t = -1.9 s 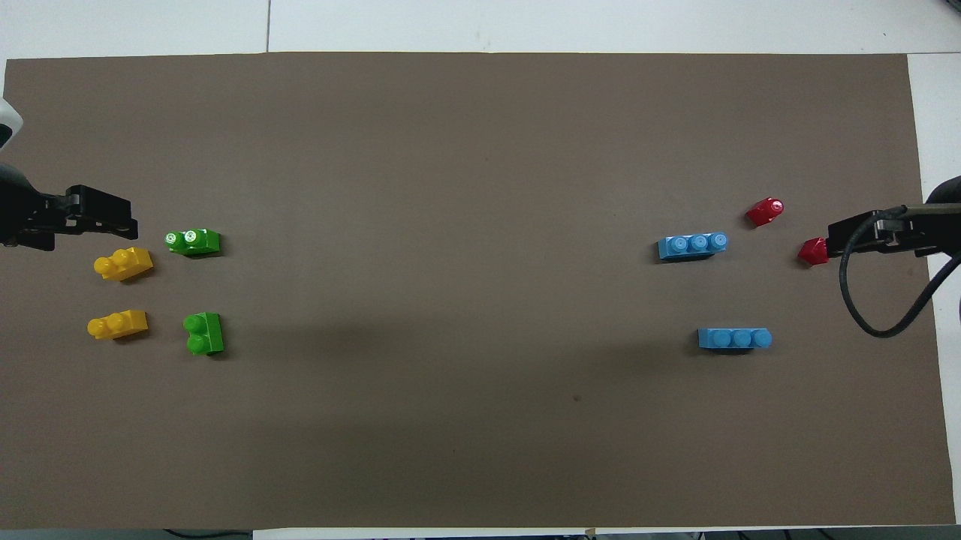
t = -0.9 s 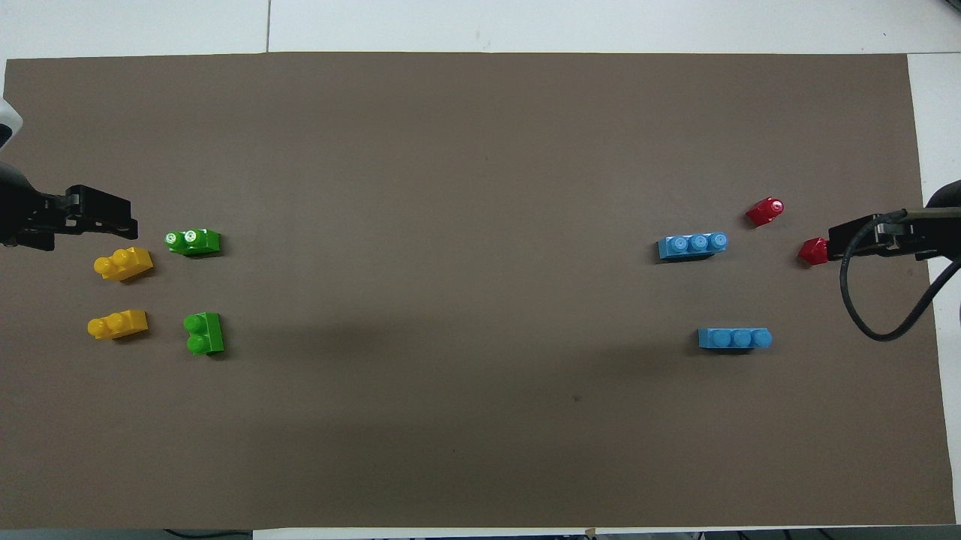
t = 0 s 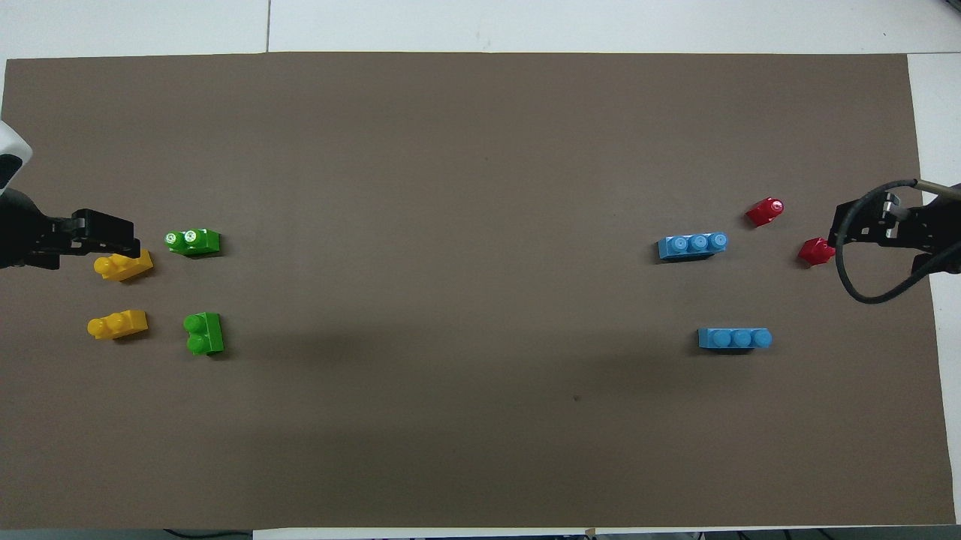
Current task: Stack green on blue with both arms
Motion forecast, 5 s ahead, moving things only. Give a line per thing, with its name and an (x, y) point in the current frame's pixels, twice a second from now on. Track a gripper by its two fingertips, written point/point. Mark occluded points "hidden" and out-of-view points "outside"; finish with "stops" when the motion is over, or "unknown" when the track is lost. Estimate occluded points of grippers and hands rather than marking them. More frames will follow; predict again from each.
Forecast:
robot's left gripper: (130, 248)/(53, 259) (143, 258)/(70, 268) (161, 288)/(93, 298) (179, 304)/(116, 314) (193, 313)/(133, 323) (209, 328)/(152, 337) (213, 326)/(156, 335) (221, 327)/(166, 336) (224, 328)/(170, 337) (225, 329)/(171, 339) (224, 334)/(181, 343)
robot's right gripper: (915, 264)/(835, 237) (869, 278)/(827, 214) (819, 260)/(798, 193) (783, 241)/(771, 185) (755, 263)/(743, 211) (743, 269)/(732, 213) (721, 262)/(713, 211) (715, 262)/(707, 212) (709, 262)/(703, 213) (709, 260)/(704, 217) (701, 251)/(699, 223)

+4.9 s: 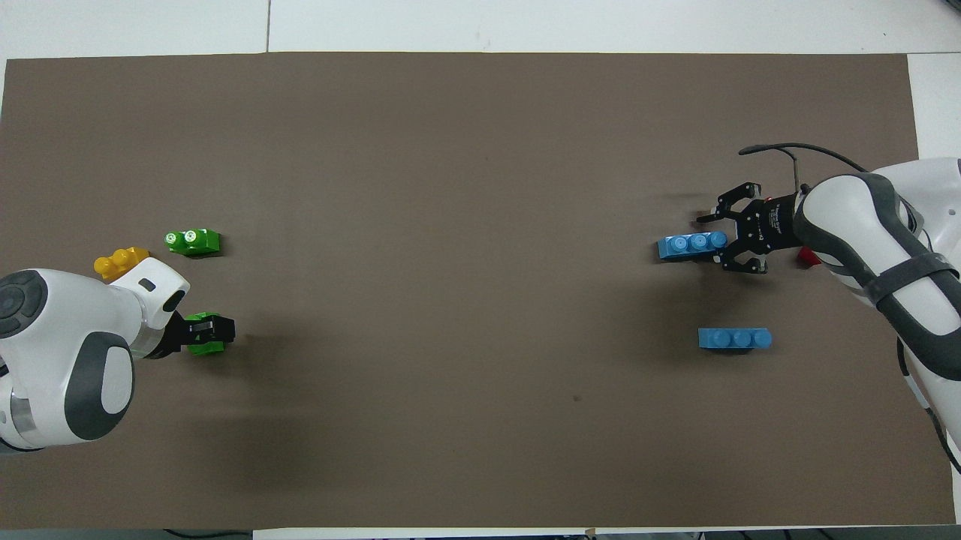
green brick: (204, 333) (195, 317) (199, 294) (208, 295) (234, 294) (271, 290) (330, 265) (405, 251) hidden hidden hidden
long blue brick: (692, 246) (689, 217) (616, 186) (496, 224) (452, 252) (457, 273) stops
robot's left gripper: (226, 333)/(177, 343) (212, 330)/(193, 335) (210, 298)/(189, 304) (213, 298)/(192, 305) (232, 295)/(213, 306) (281, 277)/(268, 296) (330, 249)/(327, 271) (414, 239)/(412, 261) (440, 226)/(441, 247) (451, 242)/(452, 262) (454, 246)/(454, 266)
robot's right gripper: (702, 253)/(699, 221) (699, 239)/(697, 220) (628, 198)/(628, 177) (484, 220)/(486, 199) (459, 274)/(459, 254) (470, 282)/(469, 263) stops

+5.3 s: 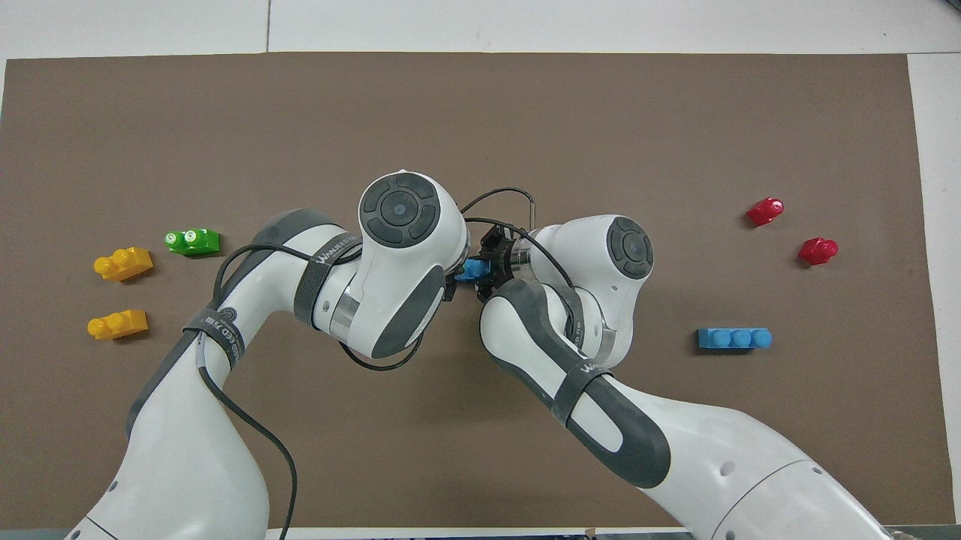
robot's left gripper: (452, 248)/(451, 268) (452, 250)/(451, 270) (457, 256)/(455, 275) (445, 243)/(440, 293) (397, 207)/(385, 269) (287, 191)/(254, 254) (162, 231)/(98, 279) (135, 250)/(62, 284) (158, 259)/(82, 276) (161, 258)/(85, 269) (147, 252)/(70, 255)
robot's right gripper: (472, 279)/(473, 260) (472, 279)/(473, 260) (471, 279)/(473, 260) (472, 279)/(473, 260) (476, 281)/(479, 244) (490, 267)/(497, 215) (558, 227)/(569, 171) (654, 214)/(642, 149) (773, 220)/(717, 178) (869, 226)/(794, 210) (901, 237)/(821, 233)

